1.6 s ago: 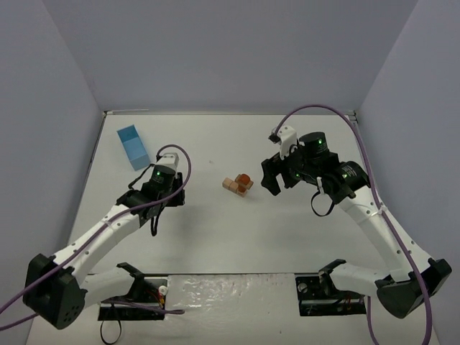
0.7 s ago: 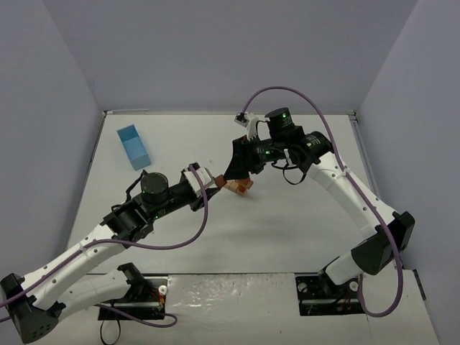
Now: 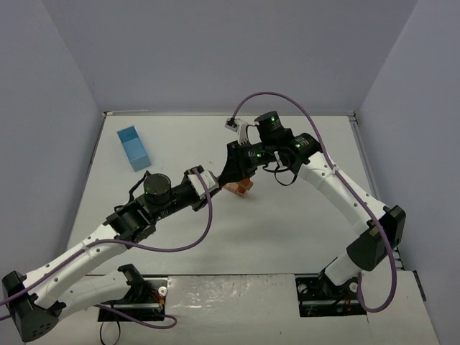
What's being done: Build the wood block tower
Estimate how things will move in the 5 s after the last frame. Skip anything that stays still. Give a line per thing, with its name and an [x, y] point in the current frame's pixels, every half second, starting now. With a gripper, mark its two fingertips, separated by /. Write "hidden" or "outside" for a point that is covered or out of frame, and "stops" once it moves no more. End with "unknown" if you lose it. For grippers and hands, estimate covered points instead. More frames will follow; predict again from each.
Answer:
reddish-brown wooden roof block: hidden hidden hidden hidden hidden [201, 231] hidden hidden hidden hidden [198, 209]
robot's left gripper: [218, 180]/[221, 186] [208, 182]/[217, 194] [159, 198]/[176, 205] [130, 208]/[148, 210] [135, 209]/[155, 212] [157, 203]/[176, 211] [196, 215]/[206, 229] [201, 223]/[205, 232] [199, 225]/[202, 234] [203, 223]/[204, 224] [200, 210]/[202, 211]
robot's right gripper: [218, 183]/[219, 183] [215, 187]/[216, 186] [202, 222]/[203, 220] [199, 234]/[200, 232] [201, 241]/[204, 222] [227, 192]/[244, 168] [260, 177]/[285, 162] [270, 177]/[296, 164] stops

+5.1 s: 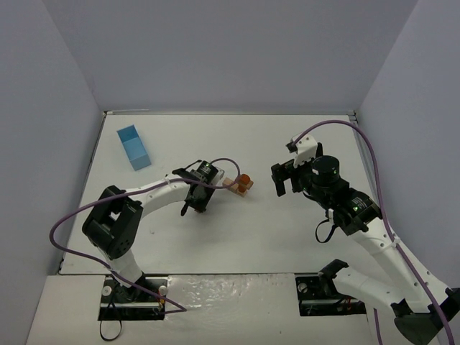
reddish-brown wooden roof block: [198, 209] [197, 208] [196, 208] [196, 208] [196, 208] [196, 208] [197, 204] [201, 191] [210, 181] [222, 177] [226, 180]
robot's left gripper: [199, 209]/[201, 210] [196, 207]/[199, 208] [197, 204]/[201, 206] [198, 204]/[201, 206] [199, 206]/[201, 207] [199, 206]/[200, 206] [200, 204]/[200, 204] [202, 192]/[202, 192] [212, 175]/[212, 175] [224, 176]/[224, 176] [228, 179]/[228, 179]
robot's right gripper: [272, 176]/[298, 163] [272, 176]/[297, 163] [270, 177]/[295, 164] [270, 177]/[295, 164] [270, 177]/[295, 164] [270, 177]/[295, 164] [270, 177]/[295, 164] [270, 177]/[295, 164] [272, 176]/[298, 163] [279, 174]/[305, 163] [281, 176]/[308, 164]

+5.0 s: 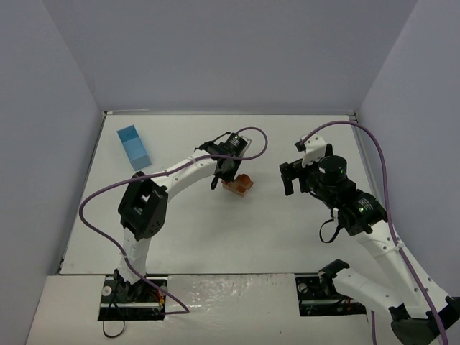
robot's left gripper: [228, 179]/[228, 179] [228, 180]/[228, 180] [230, 178]/[230, 178] [231, 179]/[231, 179] [230, 179]/[230, 179] [230, 180]/[230, 180] [230, 180]/[230, 180] [230, 180]/[231, 181] [230, 180]/[231, 181] [227, 180]/[229, 180] [194, 161]/[196, 162]
robot's right gripper: [282, 176]/[308, 164] [283, 176]/[309, 164] [283, 176]/[310, 164] [283, 176]/[310, 164] [284, 176]/[310, 164] [284, 176]/[310, 164] [284, 176]/[310, 164] [284, 176]/[310, 164] [284, 176]/[310, 164] [284, 176]/[310, 164] [290, 170]/[319, 160]

